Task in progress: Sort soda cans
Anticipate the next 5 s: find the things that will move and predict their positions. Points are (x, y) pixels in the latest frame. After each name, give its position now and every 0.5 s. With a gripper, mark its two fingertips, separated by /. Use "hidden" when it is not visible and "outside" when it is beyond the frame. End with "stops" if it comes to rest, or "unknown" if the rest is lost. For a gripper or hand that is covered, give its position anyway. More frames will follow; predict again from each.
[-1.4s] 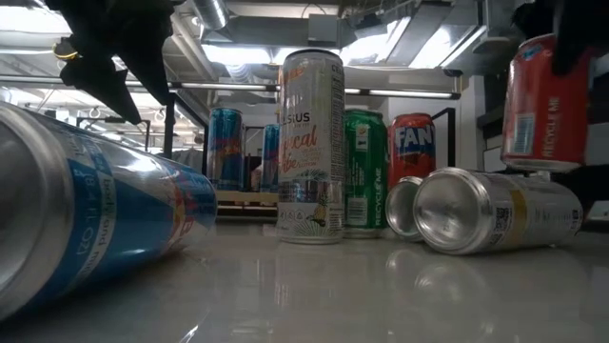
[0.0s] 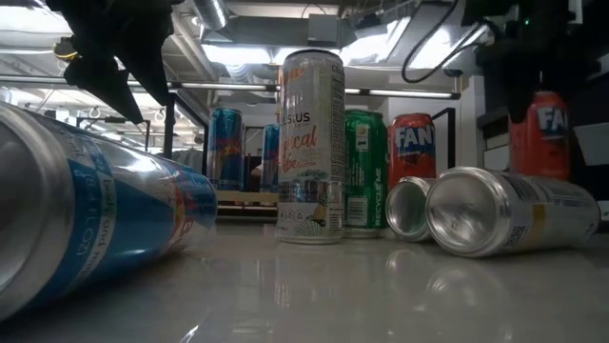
red Fanta can: (540, 148) (545, 165) (550, 182) (552, 189) stops
robot's right gripper: (522, 121)/(554, 124) (522, 160)/(557, 162) (528, 170)/(565, 170) (527, 171)/(569, 171) (527, 168)/(571, 169) (524, 124)/(552, 127) (565, 113)/(524, 121) (581, 139)/(528, 143) (582, 154)/(525, 156) (590, 162)/(531, 164) (582, 163)/(526, 164)

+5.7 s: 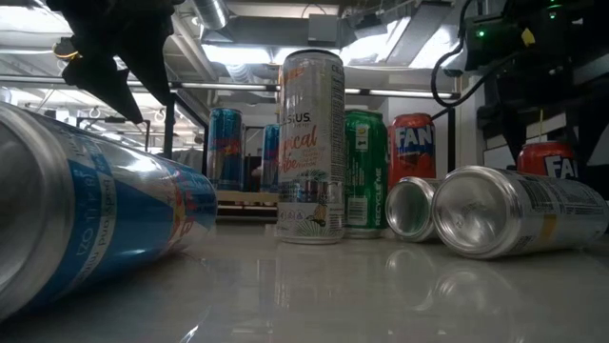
red Fanta can: (548, 189) (551, 189) (546, 173) (541, 158) (505, 117) (490, 106) (482, 109) (441, 98) (400, 87) (387, 109) (385, 127)
robot's left gripper: (143, 123)/(169, 106) (143, 123)/(169, 106) (143, 123)/(169, 106) (143, 123)/(169, 106) (144, 123)/(170, 106) (147, 121)/(173, 103) (150, 120)/(177, 102) (151, 119)/(178, 101) stops
robot's right gripper: (590, 161)/(525, 164) (581, 161)/(531, 164) (578, 161)/(537, 164) (563, 128)/(528, 134) (523, 90)/(497, 97) (508, 78)/(485, 87) (500, 87)/(481, 84) (458, 52)/(445, 46) (411, 63)/(401, 60) (396, 92)/(387, 93) (392, 115)/(382, 116)

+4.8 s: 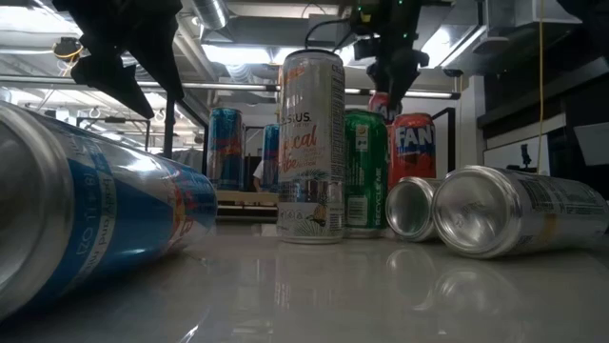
red Fanta can: (383, 121) (387, 136) (387, 139) (389, 147) (391, 154) stops
robot's right gripper: (393, 106)/(382, 107) (397, 120)/(387, 123) (397, 120)/(386, 123) (395, 136)/(383, 139) (393, 145)/(381, 149) (392, 145)/(380, 148) (392, 145)/(380, 148) (393, 145)/(378, 148) (392, 138)/(378, 140) (380, 110)/(369, 110) (377, 82)/(371, 87)

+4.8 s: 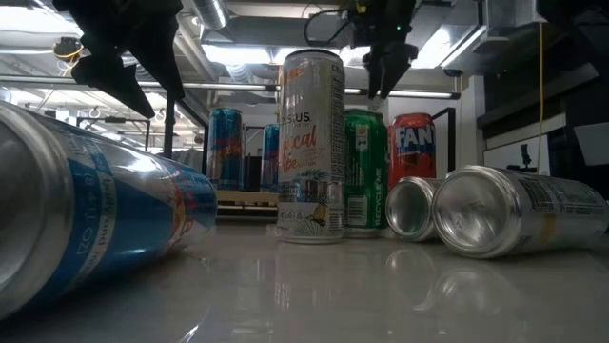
robot's left gripper: (155, 118)/(182, 100) (162, 114)/(189, 95) (206, 74)/(223, 32) (189, 23)/outside outside outside outside outside outside outside outside
robot's right gripper: (384, 95)/(374, 95) (363, 52)/(356, 64) outside/(363, 8) outside/(384, 11) outside/(384, 23) outside/(378, 22) stops

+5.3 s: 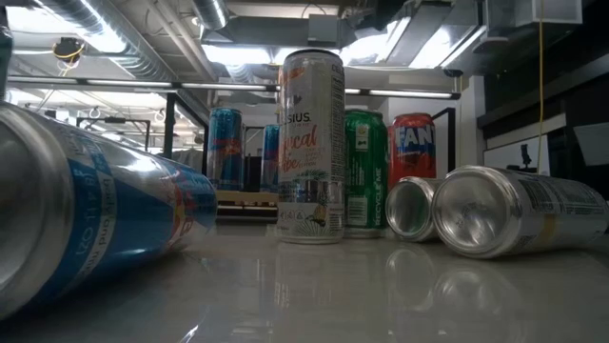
green Sprite can: (1, 71) (75, 86) (172, 86) (256, 88) (284, 95) hidden hidden hidden hidden hidden hidden
robot's left gripper: outside (96, 85)/(91, 48) (204, 80)/(209, 50) (258, 74)/(264, 54) (288, 85)/(295, 68) (305, 125)/(314, 108) (303, 134)/(313, 117) (304, 138)/(313, 124) (305, 139)/(315, 125) (305, 140)/(315, 124) (310, 137)/(322, 120)
robot's right gripper: outside/(381, 24) outside/(397, 12) outside outside (457, 0)/(438, 23) (448, 51)/(436, 67) stops

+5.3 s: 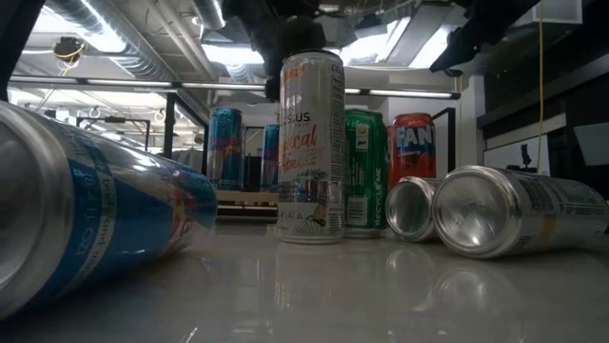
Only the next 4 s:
robot's left gripper: (308, 116)/(320, 97) (285, 64)/(294, 42) (245, 32)/(253, 11) stops
robot's right gripper: (445, 50)/(433, 66) (389, 33)/(385, 53) (324, 61)/(323, 77) (308, 99)/(308, 113) (303, 115)/(305, 125) (304, 119)/(306, 125) (311, 126)/(315, 131) (328, 137)/(332, 141) (336, 142)/(340, 145)

